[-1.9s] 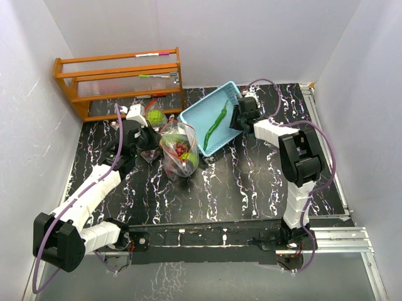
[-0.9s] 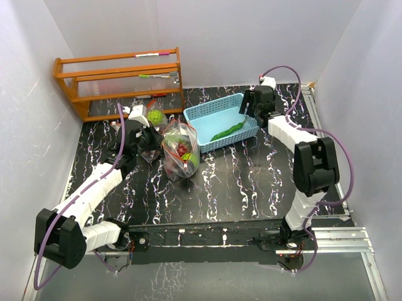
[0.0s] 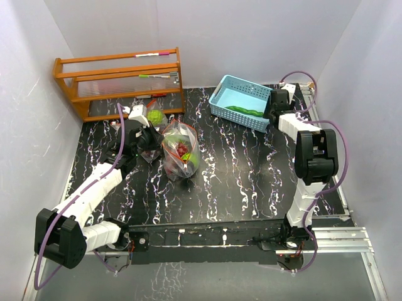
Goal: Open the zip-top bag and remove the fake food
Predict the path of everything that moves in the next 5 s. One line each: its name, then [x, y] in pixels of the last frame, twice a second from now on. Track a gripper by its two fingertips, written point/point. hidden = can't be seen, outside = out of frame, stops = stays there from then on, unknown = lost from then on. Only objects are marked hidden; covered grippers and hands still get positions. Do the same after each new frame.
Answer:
clear zip-top bag with orange zipper: [181, 150] [181, 150] [182, 150] [184, 151] [187, 152] [188, 154] [190, 156] [189, 161] [187, 163] [190, 162] [194, 161]
dark purple round fruit: [188, 167] [188, 167] [188, 167] [189, 167] [189, 167] [191, 168] [193, 170] [192, 173] [190, 175] [194, 175] [200, 174]
pale green round vegetable: [172, 140] [172, 140] [173, 140] [177, 138] [181, 137] hidden [189, 144] [193, 145] [194, 147] [196, 146] [198, 145]
robot's left gripper: [162, 136]/[162, 136] [162, 136]/[162, 135] [163, 136]/[163, 136] [172, 137]/[173, 137] [183, 138]/[183, 138] [190, 134]/[190, 134] [202, 133]/[202, 133] [203, 135]/[203, 135] [198, 138]/[198, 138] [198, 136]/[198, 136] [197, 134]/[198, 134]
robot's right gripper: [270, 115]/[282, 118] [245, 108]/[250, 108] [261, 122]/[265, 124] [261, 117]/[264, 119] [206, 114]/[210, 113] [198, 148]/[202, 147] [193, 157]/[201, 155] [185, 169]/[196, 165] [182, 176]/[193, 170] [187, 174]/[195, 170] [202, 156]/[214, 152]

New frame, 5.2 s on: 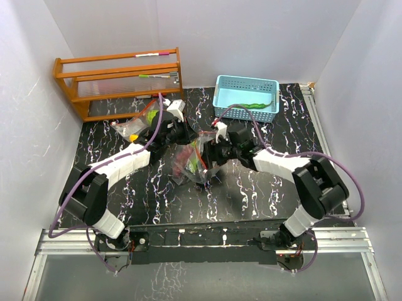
clear zip-top bag with orange zipper: [196, 160] [196, 163] [198, 163] [214, 155] [226, 148] [227, 146] [228, 144] [227, 144] [225, 145] [224, 147] [219, 145]
dark purple round fruit: [202, 174] [203, 175] [206, 172] [213, 155] [218, 134] [219, 107] [220, 81] hidden hidden hidden hidden
bright green round fruit: [194, 164] [196, 166] [200, 164] [221, 157] [236, 152] [235, 149] [234, 147] [234, 147] [233, 148] [233, 149] [227, 151]
pale green round vegetable: [199, 145] [201, 147] [203, 146] [210, 141] [216, 138] [216, 141] [217, 144] [215, 143] [214, 143] [212, 140] [210, 134]
bunch of red grapes: [182, 162] [181, 161] [185, 162] [206, 163] [223, 164] [225, 163] [226, 162] [226, 162] [225, 162] [223, 162] [216, 159]
robot's left gripper: [197, 134]/[198, 134] [199, 136]/[199, 136] [199, 136]/[199, 136] [202, 134]/[202, 135] [204, 138]/[204, 138] [207, 140]/[207, 140] [207, 141]/[208, 141] [206, 141]/[207, 141] [205, 142]/[205, 142] [204, 138]/[205, 138] [205, 124]/[205, 124]
robot's right gripper: [196, 165]/[207, 160] [196, 178]/[208, 171] [201, 175]/[211, 169] [212, 150]/[225, 147] [210, 136]/[222, 134] [202, 121]/[214, 119] [215, 76]/[230, 77] [235, 94]/[250, 95] [226, 89]/[247, 88] [209, 108]/[220, 103] [214, 129]/[224, 126]

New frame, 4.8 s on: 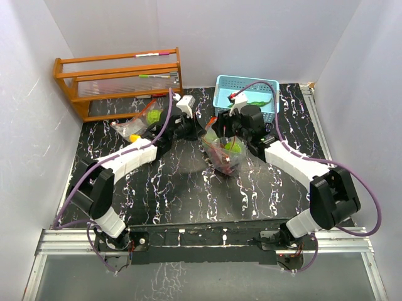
clear zip-top bag with orange zipper: [224, 148] [215, 142] [194, 129] [202, 139] [203, 137] [202, 136] [201, 137] [202, 140] [206, 145] [210, 154] [210, 155]
bright green round fruit: [232, 149] [221, 152] [194, 135] [201, 144] [200, 144] [201, 144] [201, 144] [202, 144] [207, 149] [216, 158] [217, 159]
pale green round vegetable: [212, 137] [209, 130] [209, 117] [217, 129] [217, 130] [215, 130] [215, 130] [215, 130] [216, 132] [216, 135] [216, 135]
bunch of red grapes: [221, 161] [210, 157] [196, 125] [201, 133] [202, 133] [201, 133] [199, 133] [197, 135] [198, 142] [201, 150] [202, 151]
robot's left gripper: [205, 131]/[206, 131] [205, 110]/[205, 111] [210, 109]/[210, 109] [208, 128]/[220, 128] [193, 117]/[210, 117] [178, 110]/[195, 109] [184, 96]/[198, 97] [192, 127]/[192, 126] [196, 137]/[196, 137] [198, 142]/[198, 142] [199, 143]/[200, 143]
robot's right gripper: [212, 125]/[223, 122] [207, 133]/[217, 129] [199, 140]/[208, 137] [216, 134]/[224, 133] [208, 151]/[211, 151] [206, 145]/[208, 144] [202, 141]/[204, 141] [205, 136]/[208, 135] [209, 145]/[212, 145] [208, 155]/[222, 152] [211, 161]/[224, 157]

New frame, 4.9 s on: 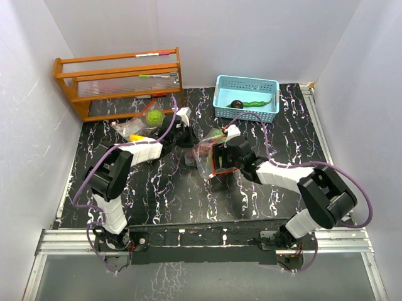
clear zip-top bag with orange zipper: [210, 155] [211, 155] [209, 144] [211, 145] [213, 147] [214, 150] [214, 151] [214, 151] [213, 153] [213, 156] [212, 158]
bright green round fruit: [217, 159] [218, 155] [224, 119] [239, 108] [248, 101] [256, 94] stops
bunch of red grapes: [202, 151] [203, 150] [202, 149] [202, 149] [202, 150] [203, 151] [203, 152] [204, 152] [205, 155] [206, 161] [206, 164]
robot's left gripper: [199, 142]/[200, 142] [199, 143]/[200, 143] [192, 144]/[192, 144] [190, 146]/[190, 146] [192, 147]/[192, 146] [192, 147]/[192, 147] [192, 147]/[193, 147] [193, 146]/[193, 146] [206, 136]/[206, 136] [202, 145]/[202, 145] [201, 146]/[201, 146]
robot's right gripper: [211, 160]/[225, 156] [214, 156]/[224, 154] [223, 123]/[236, 121] [240, 108]/[251, 109] [244, 96]/[256, 98] [243, 111]/[258, 112] [238, 120]/[243, 120] [222, 145]/[224, 144] [220, 151]/[221, 151] [217, 155]/[223, 155] [216, 165]/[229, 165]

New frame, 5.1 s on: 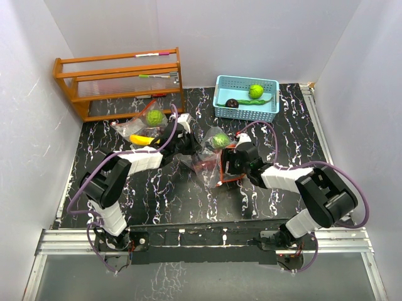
clear zip-top bag with orange zipper: [212, 158] [210, 156] [211, 156] [213, 156] [210, 154] [207, 152] [208, 151] [210, 148] stops
pale green round vegetable: [220, 140] [217, 138] [217, 137] [217, 137] [215, 137] [214, 135] [213, 134] stops
bunch of red grapes: [206, 164] [206, 164] [206, 163] [206, 162] [206, 163] [205, 164] [216, 159] [225, 142] [225, 131] [231, 117] hidden
robot's left gripper: [201, 147]/[202, 147] [202, 148]/[202, 148] [201, 148]/[202, 147] [200, 147]/[201, 147] [201, 147]/[201, 147] [201, 148]/[202, 148] [200, 148]/[200, 148] [194, 148]/[194, 148] [191, 150]/[191, 150] stops
robot's right gripper: [217, 166]/[230, 165] [217, 160]/[226, 160] [221, 159]/[221, 159] [226, 149]/[227, 149] [214, 160]/[227, 157] [209, 155]/[220, 152] [219, 153]/[221, 153] [224, 140]/[226, 140] [228, 124]/[231, 124] [236, 102]/[238, 102] [248, 87]/[250, 87]

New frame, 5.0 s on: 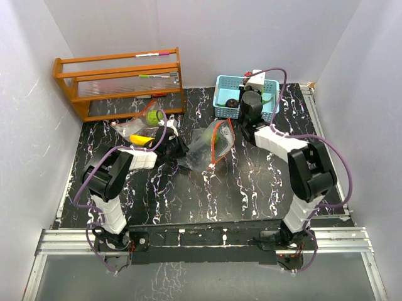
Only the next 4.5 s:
clear zip-top bag with orange zipper: [208, 146] [208, 146] [207, 147] [205, 151] [205, 155] [207, 155] stops
robot's left gripper: [190, 151]/[190, 151] [190, 151]/[190, 151] [190, 151]/[190, 151] [190, 151]/[190, 151] [190, 150]/[191, 150] [191, 151]/[191, 151] [191, 149]/[191, 149] [191, 149]/[191, 149] [191, 149]/[191, 149] [193, 143]/[194, 143]
robot's right gripper: [249, 86]/[251, 86] [243, 90]/[261, 92] [246, 98]/[253, 99] [213, 132]/[216, 131] [214, 146]/[218, 146] [223, 144]/[227, 144] [225, 151]/[228, 151] [233, 154]/[236, 154] [225, 163]/[228, 163] [219, 161]/[221, 161]

